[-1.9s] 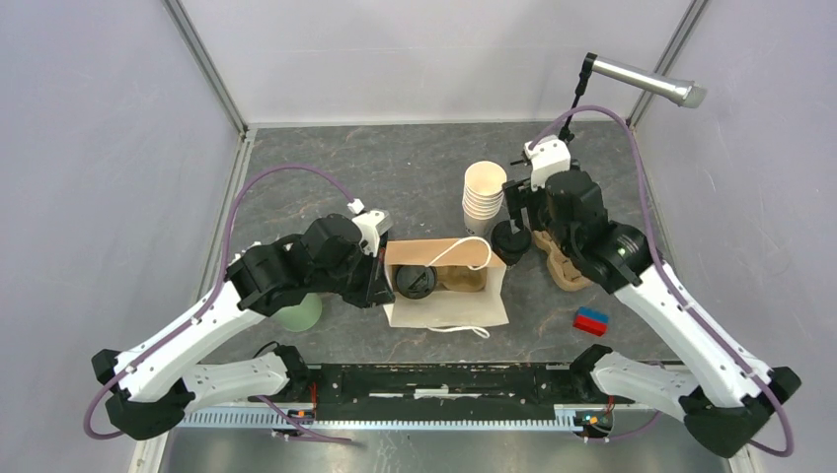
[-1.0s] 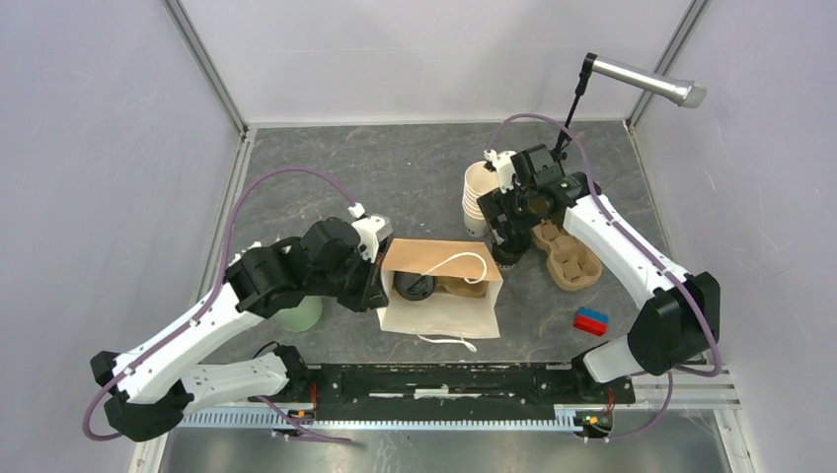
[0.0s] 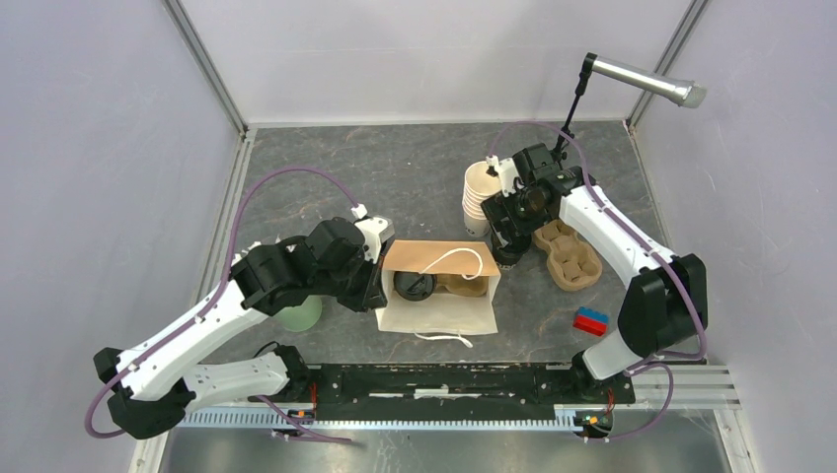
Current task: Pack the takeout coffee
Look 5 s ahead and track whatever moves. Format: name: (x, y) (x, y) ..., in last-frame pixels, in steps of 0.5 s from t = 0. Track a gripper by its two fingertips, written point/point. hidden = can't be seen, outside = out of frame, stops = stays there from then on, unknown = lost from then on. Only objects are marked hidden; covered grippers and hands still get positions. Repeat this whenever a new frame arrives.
brown paper bag: (438, 286) (438, 286) (441, 285) (445, 284) (450, 282) (453, 281) (454, 278) stops
black lidded coffee cup: (510, 243) (510, 243) (505, 230) (497, 207) (488, 185) (477, 224) (468, 237) (460, 230) (458, 241) (455, 252) (457, 261)
black lidded coffee cup: (413, 284) (413, 284) (415, 282) (418, 280) (421, 277) (423, 275) (423, 272) (421, 268) (422, 271) stops
robot's left gripper: (386, 302)/(386, 302) (386, 302)/(386, 302) (385, 300)/(385, 300) (390, 296)/(390, 296) (397, 293)/(397, 293) (400, 291)/(400, 291) (407, 281)/(407, 281) (400, 270)/(400, 270) (399, 268)/(399, 268) (402, 272)/(402, 272) (407, 280)/(407, 280)
robot's right gripper: (497, 243)/(527, 227) (498, 244)/(525, 228) (502, 226)/(531, 210) (524, 191)/(556, 168) (509, 204)/(531, 165) (499, 239)/(508, 195) (492, 255)/(496, 213) (486, 237)/(489, 193) (481, 251)/(481, 208) (467, 269)/(473, 227) (460, 280)/(463, 237)

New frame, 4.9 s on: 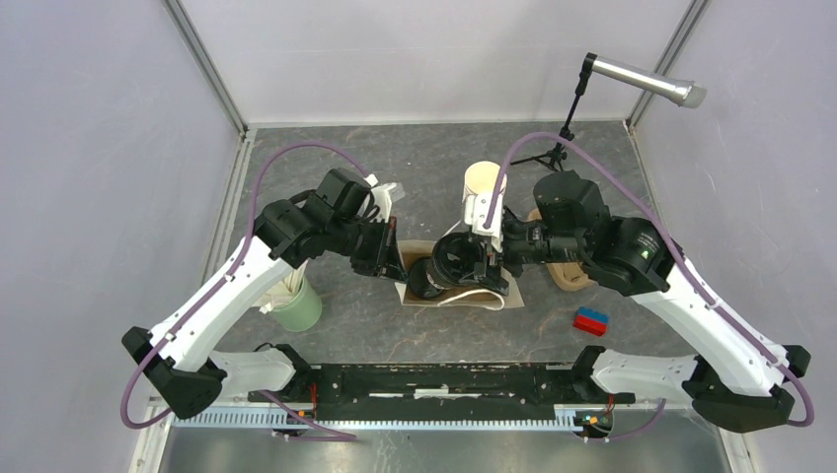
black lidded coffee cup: (456, 260) (464, 269) hidden (468, 281) (469, 281) (468, 277) (471, 278) (470, 272) (464, 267) (460, 263) (458, 263)
robot's right gripper: (460, 278)/(464, 236) (464, 295)/(463, 253) (462, 307)/(455, 267) (462, 313)/(454, 272) (475, 312)/(470, 272) (466, 305)/(462, 265) (478, 308)/(473, 270) (478, 301)/(474, 265) (472, 289)/(470, 254) (470, 289)/(467, 254) (466, 285)/(463, 251)

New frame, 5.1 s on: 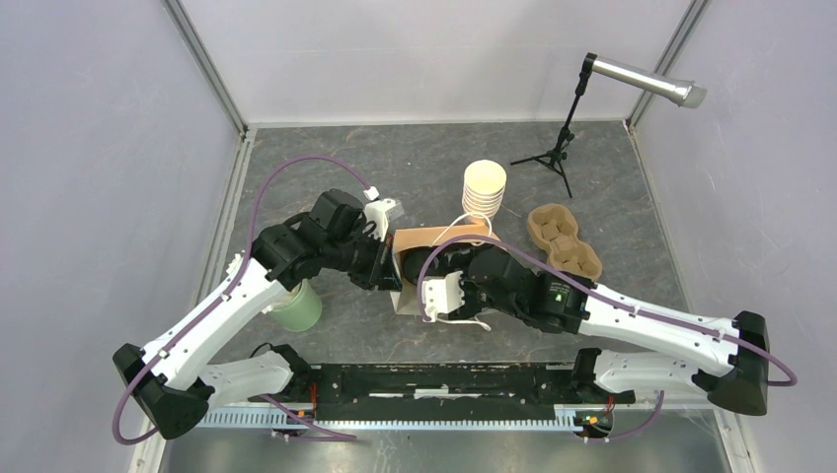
robot's right gripper: (464, 284)/(462, 250) (469, 283)/(467, 249) (469, 285)/(465, 252) (469, 286)/(464, 254) (464, 288)/(458, 256) (459, 284)/(454, 252) (456, 283)/(450, 252) (457, 280)/(451, 248) stops

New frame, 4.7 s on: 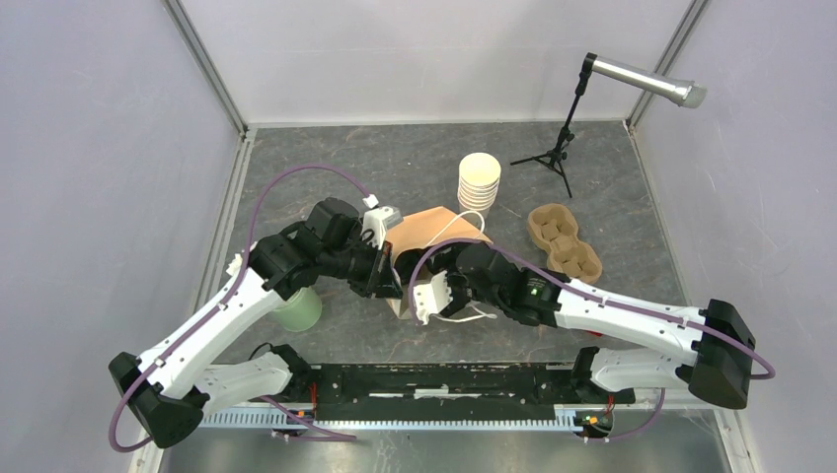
brown paper bag: (443, 260) (451, 266) (459, 273) stops
black lidded coffee cup: (447, 260) (456, 263) (464, 266) stops
robot's right gripper: (451, 275)/(444, 244) (465, 276)/(459, 243) (470, 280)/(462, 247) (469, 279)/(462, 246) (474, 280)/(466, 247) (474, 284)/(466, 251) stops

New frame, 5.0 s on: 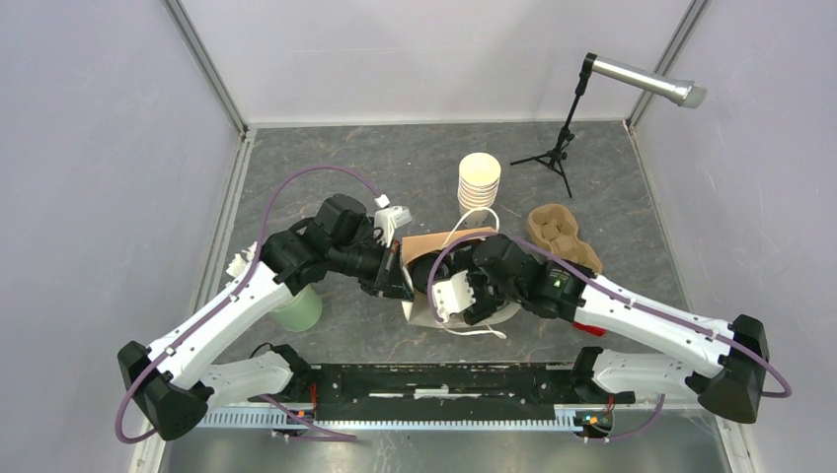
black lidded coffee cup: (467, 269) (471, 270) hidden hidden hidden hidden hidden hidden hidden hidden (484, 271)
robot's right gripper: (477, 289)/(467, 250) (474, 288)/(463, 250) (472, 283)/(465, 257) (463, 271)/(461, 261) (464, 278)/(462, 272) (469, 275)/(468, 270) (472, 272)/(472, 267) (472, 270)/(472, 265) (475, 277)/(474, 271) (470, 264)/(469, 257) (456, 251)/(457, 243)

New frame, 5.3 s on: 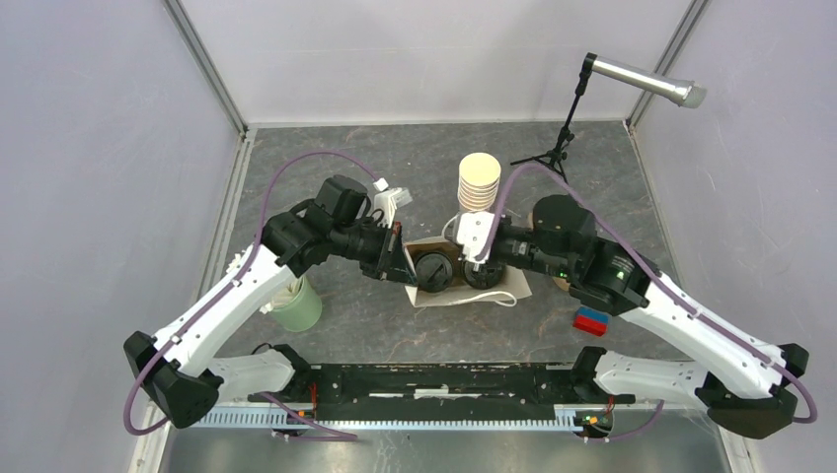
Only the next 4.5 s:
brown paper bag: (464, 270) (466, 267) (465, 265) (464, 265) (464, 264) (463, 264) (460, 263) (456, 261) stops
black lidded coffee cup: (484, 270) (496, 268) (489, 273) (485, 275) (484, 274) (481, 269) (477, 263) (473, 256) (470, 249) (469, 248)
robot's left gripper: (417, 282)/(417, 282) (416, 274)/(416, 274) (415, 271)/(415, 271) (413, 272)/(413, 272) (413, 271)/(413, 271) (414, 272)/(414, 272) (417, 265)/(417, 265) (409, 256)/(417, 255) (387, 223)/(419, 222) (301, 213)/(343, 209)
robot's right gripper: (445, 236)/(447, 227) (447, 212)/(452, 202) (443, 233)/(447, 223) (440, 240)/(445, 227) (448, 242)/(455, 225) (454, 242)/(461, 222) (451, 232)/(461, 208) (446, 218)/(468, 179) (445, 189)/(482, 148) (442, 196)/(478, 157)

